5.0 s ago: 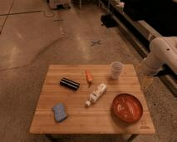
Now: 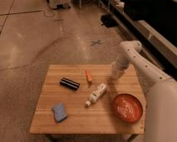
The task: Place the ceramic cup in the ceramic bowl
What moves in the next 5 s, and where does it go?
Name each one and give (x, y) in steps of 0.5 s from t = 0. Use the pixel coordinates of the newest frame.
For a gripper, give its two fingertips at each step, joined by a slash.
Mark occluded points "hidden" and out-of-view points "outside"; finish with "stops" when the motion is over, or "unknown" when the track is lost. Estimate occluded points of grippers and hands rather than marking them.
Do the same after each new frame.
translucent white cup: (116, 70) (117, 72) (119, 74) (120, 76) (121, 77) (122, 79) (123, 81) (124, 83) (126, 85) (127, 86) (128, 88)
red ceramic bowl: (127, 108) (127, 108) (128, 109) (128, 109) (128, 109) (128, 110) (128, 110) (128, 110) stops
robot gripper: (116, 79)/(112, 75) (118, 80)/(113, 76) (119, 82)/(115, 78) (121, 83)/(117, 79) (122, 85)/(119, 81) (124, 86)/(121, 83) (125, 88)/(122, 84) (127, 89)/(124, 86) (128, 91)/(126, 87) (130, 92)/(128, 89) (131, 93)/(129, 91)

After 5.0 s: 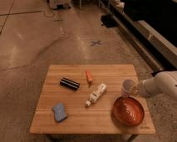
translucent white cup: (128, 88) (128, 89) (128, 91) (128, 92) (128, 93) (128, 95) (128, 96) (128, 97) (128, 98) stops
robot gripper: (131, 93)/(129, 91) (131, 95)/(130, 92) (131, 96)/(130, 93) (131, 98)/(130, 95) (131, 99)/(130, 96) (131, 100)/(130, 98) (132, 102)/(131, 99) (132, 103)/(131, 100) (132, 104)/(131, 102) stops

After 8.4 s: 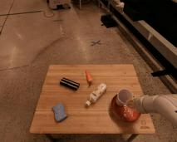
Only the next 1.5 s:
translucent white cup: (124, 98) (123, 97) (123, 96) (127, 101)
robot gripper: (127, 104)/(127, 101) (126, 104)/(126, 101) (126, 103)/(126, 100) (132, 108)/(128, 94)

